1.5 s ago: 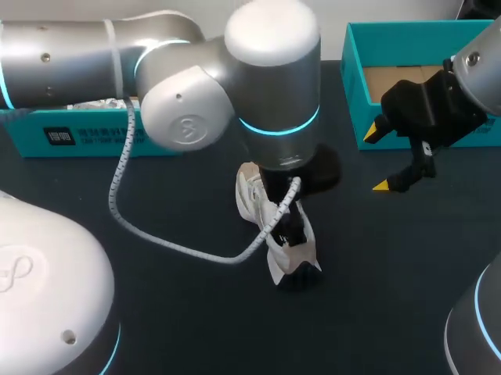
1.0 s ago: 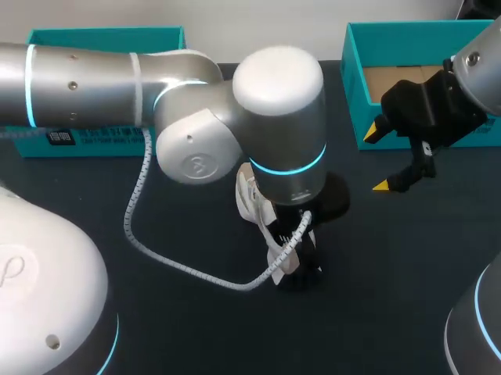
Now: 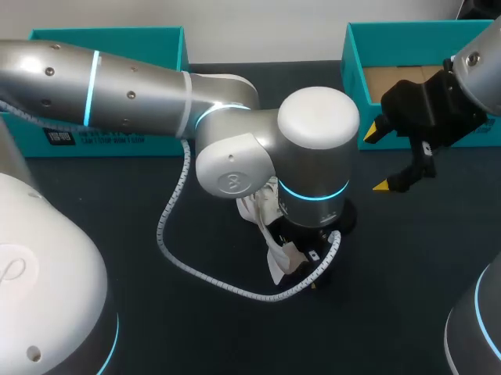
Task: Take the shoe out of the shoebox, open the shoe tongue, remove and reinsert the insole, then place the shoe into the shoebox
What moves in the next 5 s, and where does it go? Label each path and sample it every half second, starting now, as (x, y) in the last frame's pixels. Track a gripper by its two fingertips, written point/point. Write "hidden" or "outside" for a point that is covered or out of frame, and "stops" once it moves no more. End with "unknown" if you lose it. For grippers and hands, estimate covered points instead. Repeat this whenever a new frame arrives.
beige sneaker with white logo: (279, 224) (274, 212) (269, 200) (265, 187) (261, 161) (257, 135) (218, 87) (154, 56) (103, 34) (65, 21) (45, 15)
robot's left gripper: (293, 252)/(316, 286) (299, 266)/(307, 276) (300, 266)/(304, 272) (285, 243)/(289, 249) (273, 202)/(277, 209) (271, 191)/(275, 198) (228, 144)/(232, 150) (161, 100)/(164, 106) (95, 68)/(97, 73) (54, 53)/(55, 57) (35, 43)/(36, 46)

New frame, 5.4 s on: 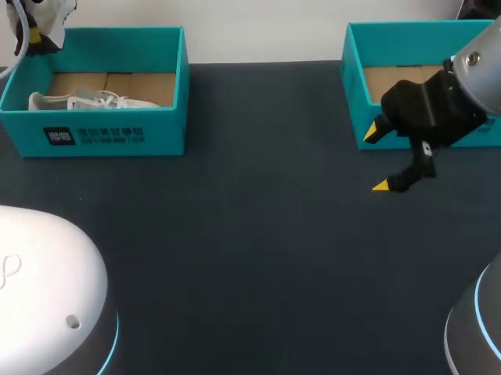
beige sneaker with white logo: (42, 13) (40, 7) (36, 3) (41, 2) (47, 2) (69, 2) (81, 7) (81, 14) (86, 24) (96, 38) (104, 54)
robot's left gripper: (35, 42)/(36, 45) (31, 32)/(31, 36) (32, 21)/(32, 24) (35, 21)/(34, 24) (21, 15)/(17, 19) (13, 9)/(6, 11) (12, 9)/(4, 9) (12, 12)/(4, 11) (22, 25)/(14, 26) (38, 48)/(30, 48) (47, 62)/(40, 62)

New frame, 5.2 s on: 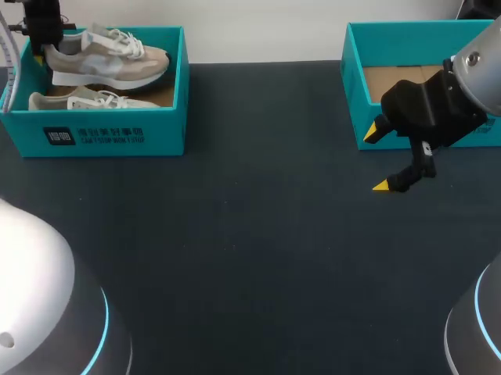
beige sneaker with white logo: (106, 60) (109, 69) (111, 76) stops
robot's left gripper: (50, 67)/(43, 67) (52, 76)/(45, 77) (57, 87)/(50, 87) (65, 87)/(45, 88) (67, 70)/(41, 72) (58, 57)/(22, 61) (49, 79)/(15, 80) (52, 96)/(22, 96) (52, 106)/(27, 105) (51, 114)/(26, 112) (50, 119)/(31, 117)

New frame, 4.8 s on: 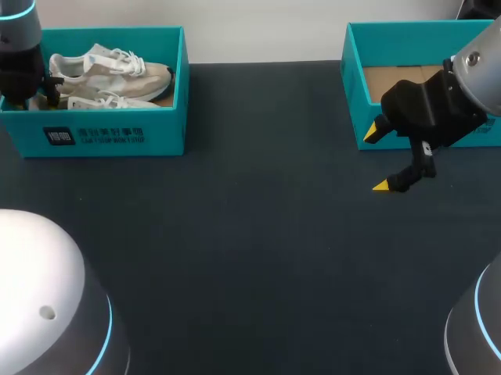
white sneaker with black logo: (95, 116) (96, 115) (96, 100) (84, 64) (77, 40) (81, 39) (96, 59) (134, 109) (170, 152) (204, 184) (232, 212)
robot's left gripper: (52, 117)/(28, 115) (40, 119)/(32, 118) (39, 109)/(34, 108) (19, 76)/(14, 74) (8, 42)/(3, 41) (13, 44)/(8, 43) (26, 71)/(20, 70) (57, 114)/(52, 113) (86, 155)/(81, 153) (122, 177)/(116, 175) (143, 200)/(138, 198)

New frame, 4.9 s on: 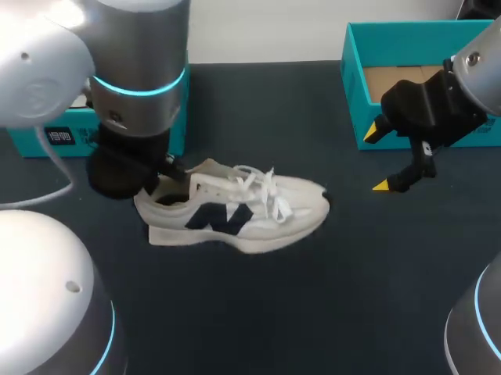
white sneaker with black logo: (231, 208) (235, 227) (239, 232) (244, 237) (247, 241) stops
robot's left gripper: (142, 198)/(136, 196) (152, 217)/(147, 214) (167, 228)/(162, 226) (174, 236)/(170, 234) (191, 244)/(164, 233) (200, 220)/(155, 214) (175, 200)/(127, 205) (157, 196)/(111, 209) (138, 192)/(97, 219) (114, 194)/(85, 231) (107, 193)/(89, 233)

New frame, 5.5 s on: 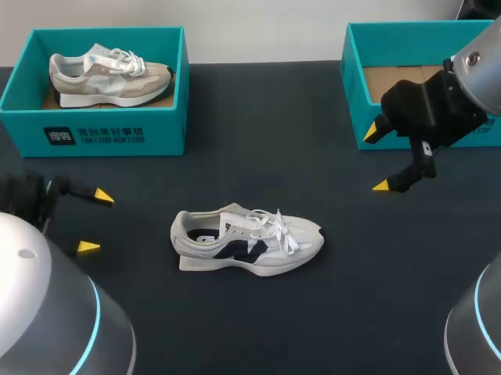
robot's left gripper: (113, 209)/(101, 248) (118, 227)/(113, 265) (118, 229)/(115, 267) (138, 228)/(135, 266) (159, 222)/(159, 259) (178, 225)/(178, 261) (190, 226)/(190, 262) (197, 230)/(198, 264) stops
robot's right gripper: (377, 192)/(368, 149) (377, 192)/(368, 149) (377, 192)/(368, 149) (377, 192)/(368, 149) (377, 192)/(368, 149) (377, 192)/(368, 149) (377, 192)/(368, 149) (377, 192)/(368, 149) (377, 192)/(368, 149) (377, 192)/(368, 149) (347, 177)/(358, 137)

